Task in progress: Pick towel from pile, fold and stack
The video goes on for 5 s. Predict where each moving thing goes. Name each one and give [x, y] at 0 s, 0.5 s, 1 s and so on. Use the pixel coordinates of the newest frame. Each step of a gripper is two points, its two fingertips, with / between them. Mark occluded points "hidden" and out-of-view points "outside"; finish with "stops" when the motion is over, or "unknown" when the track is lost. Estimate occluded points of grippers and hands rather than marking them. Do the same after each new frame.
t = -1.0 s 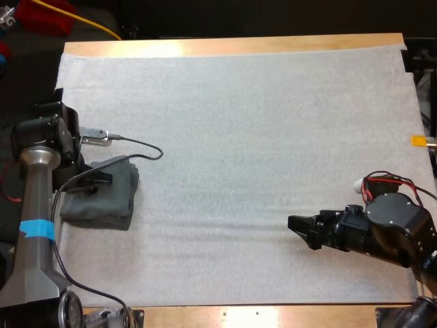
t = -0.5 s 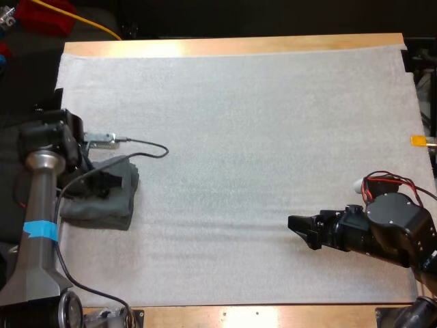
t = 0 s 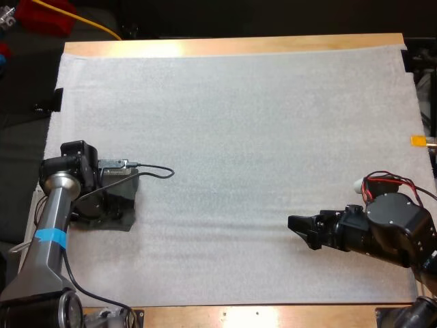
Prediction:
robot's left gripper: [92, 212]/[120, 206] [83, 182]/[113, 177] [92, 174]/[120, 168] [105, 178]/[131, 170] [86, 152]/[115, 144] [78, 161]/[110, 154] [91, 172]/[125, 171] [89, 178]/[124, 180] [77, 184]/[115, 186] [67, 232]/[106, 235] [62, 277]/[102, 281]
robot's right gripper: [291, 223]/[321, 207] [284, 217]/[311, 198] [282, 212]/[309, 194] [282, 212]/[309, 194] [282, 212]/[309, 194] [285, 207]/[314, 188] [317, 195]/[351, 180] [374, 192]/[415, 188] [401, 201]/outside [403, 223]/outside [412, 252]/outside

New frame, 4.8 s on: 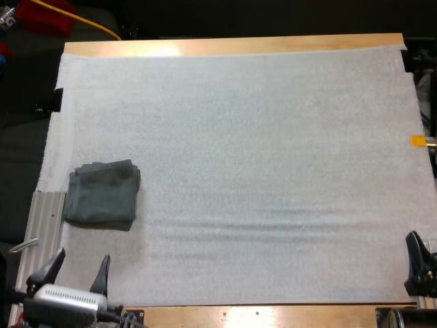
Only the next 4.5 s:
robot's left gripper: [63, 258]/[103, 262] [73, 290]/[111, 295] [67, 269]/[107, 275] [88, 239]/[124, 244] [98, 233]/[132, 238] [97, 232]/[131, 237] [97, 232]/[131, 237] [97, 232]/[131, 237] [91, 232]/[126, 235] [91, 232]/[126, 235]
robot's right gripper: [410, 240]/outside [406, 260]/outside [412, 244]/outside [401, 231]/outside [389, 228]/[435, 219] [388, 229]/[434, 220] [387, 229]/[433, 219] [382, 231]/[426, 219] stops

